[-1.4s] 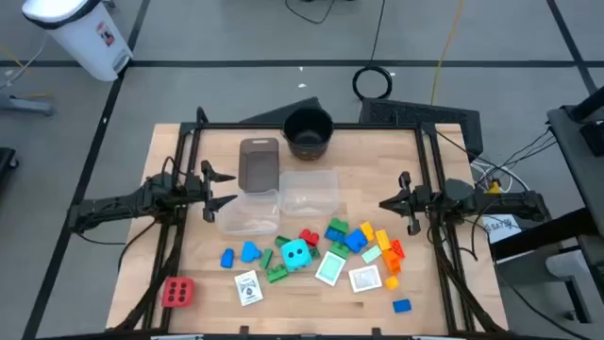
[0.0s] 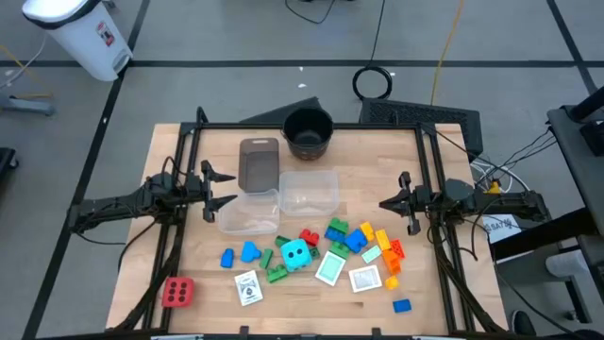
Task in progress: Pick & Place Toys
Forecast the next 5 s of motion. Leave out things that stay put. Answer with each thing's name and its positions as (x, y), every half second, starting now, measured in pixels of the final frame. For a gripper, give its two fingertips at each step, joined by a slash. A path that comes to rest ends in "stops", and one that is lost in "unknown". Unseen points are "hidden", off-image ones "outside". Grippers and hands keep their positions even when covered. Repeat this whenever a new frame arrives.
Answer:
robot's right gripper: (380, 205)/(380, 205) (380, 205)/(380, 205) (380, 205)/(380, 205) (380, 205)/(380, 205) (380, 205)/(380, 205) (393, 194)/(393, 194) (406, 209)/(400, 199) (377, 231)/(385, 213) (397, 249)/(407, 238) (396, 245)/(403, 235) (396, 237)/(398, 234)

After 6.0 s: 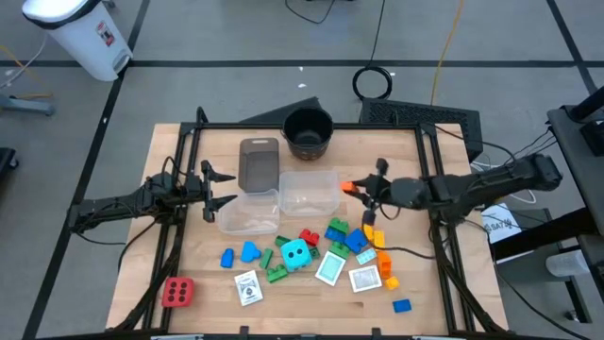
red-orange brick: (347, 186) (344, 178) (319, 180) (298, 190) (298, 193) (297, 187) stops
robot's right gripper: (346, 188)/(347, 183) (340, 179)/(341, 175) (318, 182)/(318, 178) (299, 191)/(299, 187) (296, 186)/(297, 176) (336, 202)/(338, 184) (380, 245)/(381, 230) (380, 237)/(384, 224) (386, 210)/(392, 197) (382, 216)/(392, 209) (378, 215)/(387, 207)

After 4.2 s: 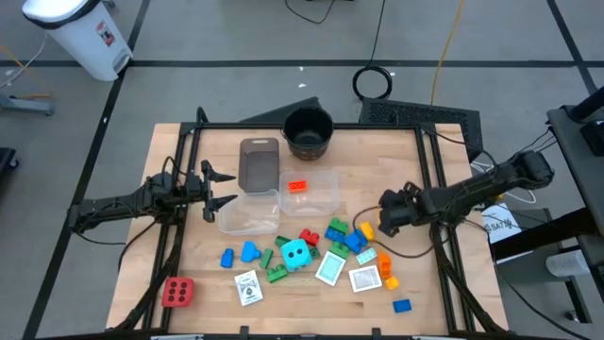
long yellow brick: hidden hidden hidden hidden hidden (365, 200) (351, 200) (332, 199) (314, 198) stops
robot's right gripper: (385, 211)/(392, 200) (378, 216)/(388, 208) (371, 215)/(378, 205) (364, 219)/(369, 206) (367, 220)/(373, 209) (365, 206)/(368, 200) (338, 187)/(339, 181) (307, 197)/(307, 190) (315, 200)/(314, 191) (334, 207)/(333, 191) (376, 249)/(374, 233)

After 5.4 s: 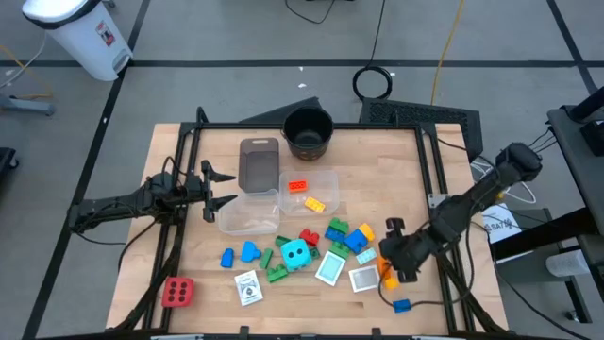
orange block: (384, 264) (384, 266) (386, 256) (356, 226) (332, 202) (321, 194) stops
small yellow block: (392, 282) (392, 282) (392, 282) (392, 282) (392, 282) (392, 282) (392, 282) (392, 282) (392, 288) (388, 286) (385, 272)
robot's right gripper: (384, 263)/(382, 251) (383, 261)/(381, 253) (382, 246)/(382, 245) (354, 214)/(354, 214) (327, 188)/(327, 188) (319, 182)/(319, 181) (320, 180)/(322, 170) (353, 247)/(347, 226) (396, 300)/(389, 283) (400, 302)/(394, 288) (396, 295)/(390, 283)

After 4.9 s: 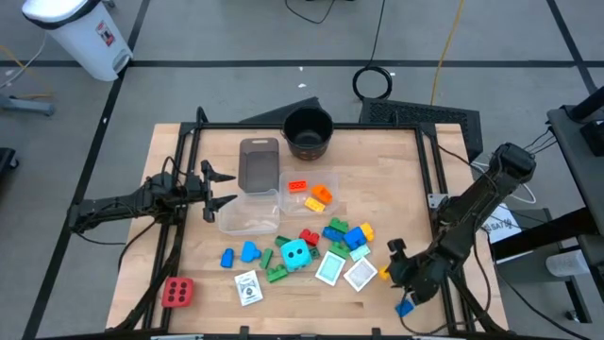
small blue brick: (404, 308) (404, 308) (404, 308) (396, 284) (387, 260) (384, 250) (384, 250) (384, 251) (371, 246) (343, 215) (322, 195)
small yellow block: (385, 272) (386, 271) (386, 271) (380, 259) (373, 247) (371, 242) stops
robot's right gripper: (393, 287)/(388, 275) (410, 306)/(403, 295) (411, 314)/(404, 303) (399, 282)/(396, 271) (379, 244)/(380, 233) (374, 263)/(370, 242) (387, 261)/(384, 241) (385, 255)/(383, 247) (373, 255)/(371, 247) (341, 216)/(341, 208) (321, 198)/(322, 191)

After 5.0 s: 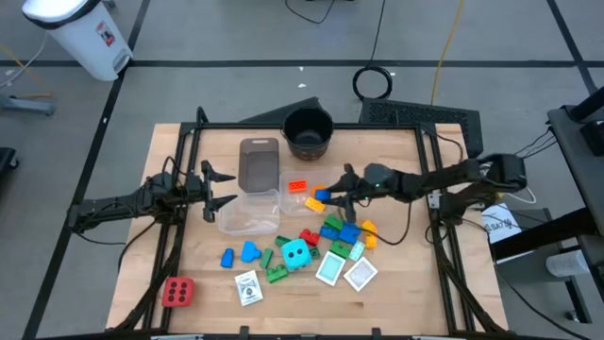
small blue brick: (322, 195) (318, 198) (319, 205) (327, 206) stops
robot's right gripper: (321, 198)/(322, 191) (317, 201)/(317, 193) (317, 202)/(317, 192) (338, 225)/(337, 208) (364, 226)/(367, 213) (365, 217)/(367, 209) (374, 218)/(379, 210) (374, 220)/(379, 213) (379, 207)/(382, 201) (372, 215)/(371, 204) (386, 236)/(378, 220)

